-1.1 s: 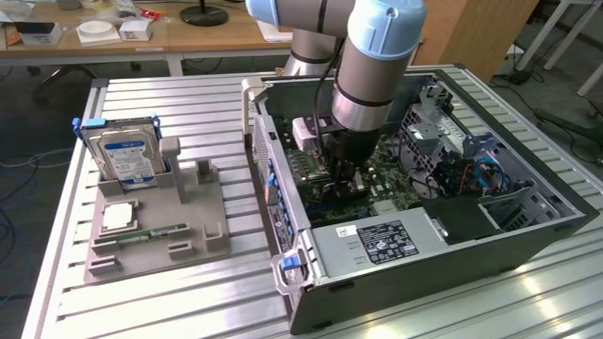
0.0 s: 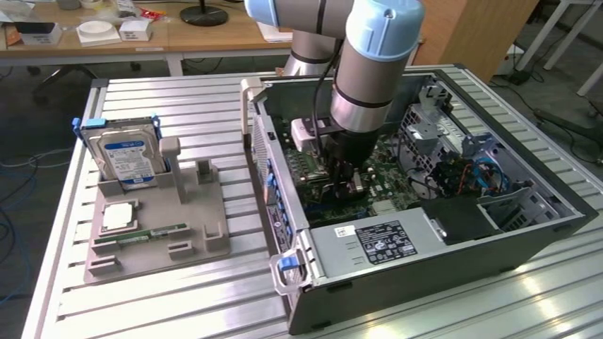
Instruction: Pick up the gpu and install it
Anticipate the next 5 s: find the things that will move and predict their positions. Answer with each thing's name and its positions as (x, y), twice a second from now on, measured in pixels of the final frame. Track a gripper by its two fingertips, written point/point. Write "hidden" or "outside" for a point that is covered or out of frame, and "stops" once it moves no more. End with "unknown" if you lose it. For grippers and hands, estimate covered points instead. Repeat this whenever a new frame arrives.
gripper: (331, 194)/(334, 201) (331, 194)/(334, 201) (331, 194)/(334, 201) (331, 194)/(334, 201) (331, 193)/(334, 200) (332, 187)/(336, 197) (333, 182)/(338, 193) (334, 177)/(339, 188) (335, 177)/(339, 187) (337, 182)/(337, 182) (337, 182)/(337, 182)

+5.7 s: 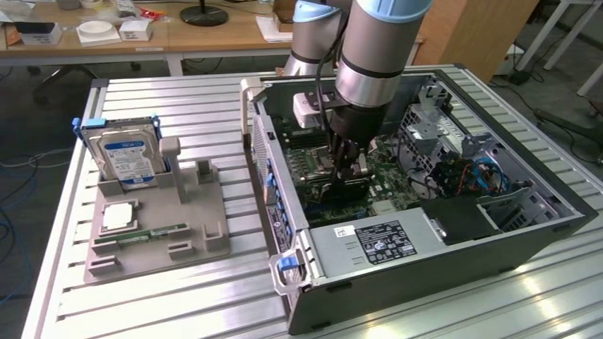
gripper: (337, 182)/(337, 182) (337, 182)/(337, 182) (332, 182)/(332, 182) (321, 182)/(321, 182) (312, 181)/(312, 182) (302, 178)/(302, 178) (294, 174)/(294, 174) stops

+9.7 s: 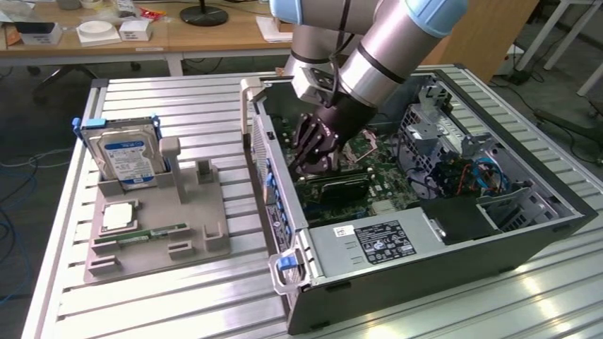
gripper: (291, 179)/(291, 179) (295, 179)/(295, 179) (299, 181)/(299, 181) (306, 182)/(306, 182) stops

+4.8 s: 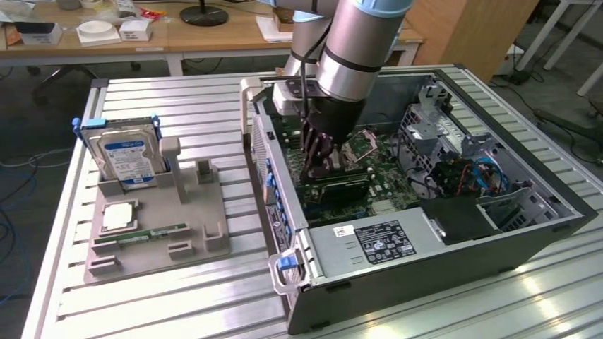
gripper: (307, 183)/(307, 183) (308, 180)/(308, 180) (308, 182)/(308, 182) (309, 186)/(309, 187) (307, 190)/(307, 190) (303, 193)/(303, 193) (303, 197)/(303, 197) (298, 200)/(299, 200) stops

